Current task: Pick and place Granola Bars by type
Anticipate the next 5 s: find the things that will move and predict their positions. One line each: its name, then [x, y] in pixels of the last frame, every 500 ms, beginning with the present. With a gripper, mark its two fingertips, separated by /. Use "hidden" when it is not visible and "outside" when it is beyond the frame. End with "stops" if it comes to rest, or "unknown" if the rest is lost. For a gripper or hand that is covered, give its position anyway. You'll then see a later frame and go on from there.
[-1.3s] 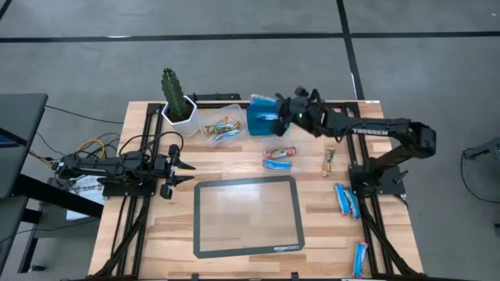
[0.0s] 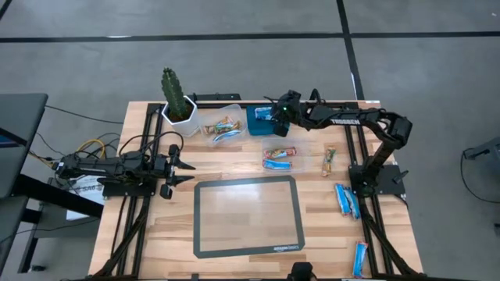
clear plastic container: [284, 155] [284, 155] [284, 155] [284, 155] [284, 155] [284, 155] [282, 158] [281, 163] stops
red granola bar: [280, 153] [280, 153] [280, 153] [280, 153] [280, 153] [280, 153] [278, 157] [276, 163] [276, 165] stops
blue granola bar: [277, 165] [277, 165] [277, 165] [277, 165] [277, 165] [277, 165] [279, 170] [281, 175] [283, 177] stops
robot's right gripper: [276, 111]/[276, 109] [275, 113]/[277, 107] [279, 119]/[283, 111] [305, 162]/[311, 156] [324, 173]/[331, 168] [319, 167]/[328, 166] [321, 165]/[329, 164] [324, 162]/[332, 162] [323, 161]/[331, 162] [323, 156]/[330, 156] [321, 173]/[326, 169]

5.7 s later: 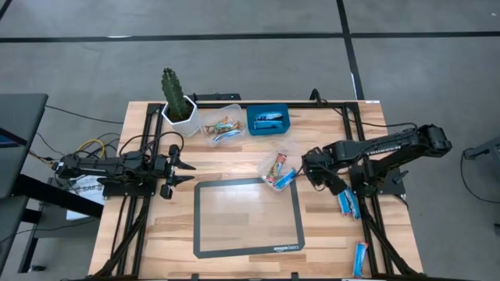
tan and green granola bar: hidden hidden hidden hidden [328, 162] [328, 162] [328, 161] hidden hidden [251, 136] [241, 128]
robot's right gripper: [323, 180]/[316, 171] [337, 165]/[326, 159] [334, 167]/[324, 161] [334, 171]/[324, 165] [331, 169]/[324, 164] [327, 170]/[323, 167] [326, 166]/[323, 164] [323, 164]/[320, 161] [286, 161]/[286, 156] [240, 142]/[240, 137] [228, 131]/[229, 127]

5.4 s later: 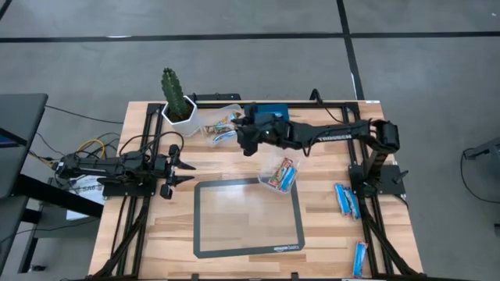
tan and green granola bar: [233, 121] [225, 116] hidden [220, 118] stops
robot's right gripper: [231, 126]/[231, 122] [225, 123]/[224, 118] [215, 114]/[215, 109] [217, 117]/[216, 111] [219, 118]/[219, 107] [234, 133]/[234, 121] [276, 153]/[281, 142] [285, 167]/[289, 155] [291, 172]/[296, 161] [309, 185]/[318, 177] [328, 192]/[338, 186]

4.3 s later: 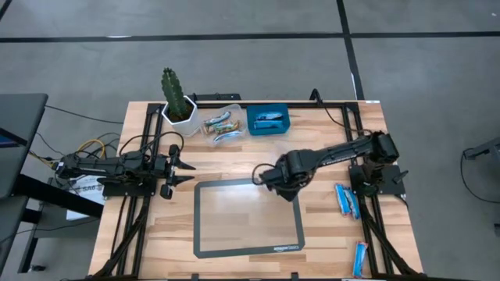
blue granola bar: [342, 199] [342, 199] [342, 199] [342, 199] [341, 199] [341, 199] hidden hidden [309, 165] [303, 165] [288, 169]
robot's right gripper: [298, 181]/[305, 172] [325, 187]/[335, 181] [333, 196]/[344, 191] [337, 200]/[348, 196] [337, 201]/[345, 198] [337, 200]/[339, 199] [327, 195]/[330, 194] [321, 182]/[323, 181] [306, 164]/[309, 163] [301, 161]/[304, 160] [284, 163]/[286, 162]

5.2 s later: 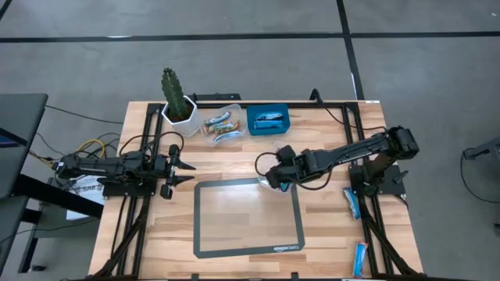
blue granola bar: [352, 203] [352, 203] [352, 203] [352, 203] [352, 203] [352, 203] [352, 203] [352, 203] [351, 203] [342, 197] hidden
robot's right gripper: [281, 165]/[283, 164] [281, 165]/[284, 163] [280, 168]/[287, 163] [310, 181]/[319, 176] [327, 197]/[337, 192] [343, 206]/[352, 202] [346, 207]/[353, 204] [347, 206]/[355, 203] [347, 205]/[350, 204] [339, 199]/[341, 199] [319, 179]/[320, 179]

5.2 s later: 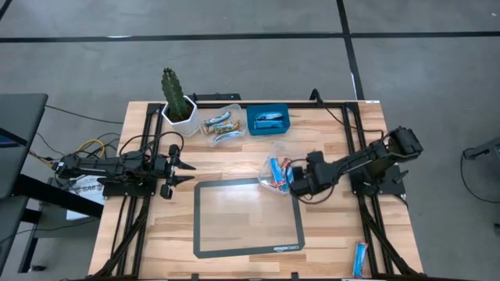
blue granola bar: hidden [310, 140] [296, 122] [283, 117] [271, 121] [266, 124] stops
robot's right gripper: [314, 166]/[315, 165] [309, 140]/[310, 140] [302, 122]/[303, 121] [287, 112]/[288, 111] [267, 113]/[267, 112] [266, 115]/[266, 113] [271, 117]/[274, 110] [293, 129]/[299, 122] [306, 166]/[314, 161] [319, 211]/[329, 207] [343, 244]/[353, 241]

